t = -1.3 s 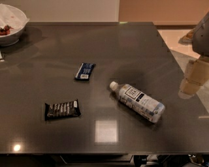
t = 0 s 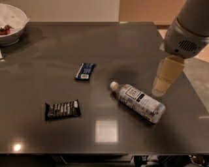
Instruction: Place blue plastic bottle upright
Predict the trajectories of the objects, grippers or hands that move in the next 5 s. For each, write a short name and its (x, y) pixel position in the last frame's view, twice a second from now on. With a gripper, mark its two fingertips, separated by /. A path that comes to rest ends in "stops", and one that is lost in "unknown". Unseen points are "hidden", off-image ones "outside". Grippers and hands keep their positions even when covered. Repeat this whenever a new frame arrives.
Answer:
plastic bottle with light blue label and white cap: (138, 102) (138, 102) (138, 102) (138, 102) (138, 102) (139, 101) (139, 99) (138, 94) (135, 83) (135, 75) (135, 70)
robot gripper with tan fingers: (157, 94)/(162, 67) (138, 99)/(145, 72) (127, 104)/(136, 78) (120, 108)/(132, 82) (116, 111)/(130, 85) (118, 109)/(131, 87) (121, 104)/(132, 87) (123, 98)/(132, 84) (121, 87)/(130, 73) (122, 78)/(131, 64) (123, 73)/(132, 60)

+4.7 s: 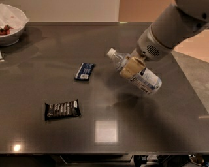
plastic bottle with light blue label and white cap: (135, 72) (135, 70) (135, 67) (135, 66) (135, 65) (134, 64) (134, 64) (134, 64) (134, 65) (133, 66) (133, 67)
robot gripper with tan fingers: (123, 75)/(132, 61) (124, 73)/(132, 59) (124, 71)/(132, 56) (126, 69)/(132, 54) (127, 69)/(132, 54) (128, 69)/(133, 54) (127, 69)/(133, 54) (128, 69)/(133, 55) stops

